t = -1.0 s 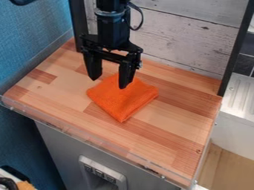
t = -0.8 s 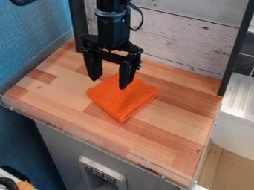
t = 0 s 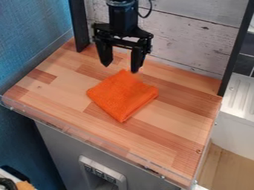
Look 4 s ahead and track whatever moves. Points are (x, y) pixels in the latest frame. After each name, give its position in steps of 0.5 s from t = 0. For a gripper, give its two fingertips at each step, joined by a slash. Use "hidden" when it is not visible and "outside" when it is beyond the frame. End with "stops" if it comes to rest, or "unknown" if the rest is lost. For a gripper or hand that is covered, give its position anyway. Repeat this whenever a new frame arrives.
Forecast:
folded orange cloth: (122, 95) (122, 95) (122, 95) (122, 95) (122, 95) (121, 94) (114, 93) (102, 93) (101, 93)
black robot gripper: (107, 67)/(134, 73) (114, 72)/(122, 74) (112, 84)/(115, 85) (112, 91)/(116, 91) (112, 98)/(116, 98) (111, 97)/(115, 97) (104, 94)/(108, 95) (92, 95)/(96, 95) (91, 95)/(95, 95)

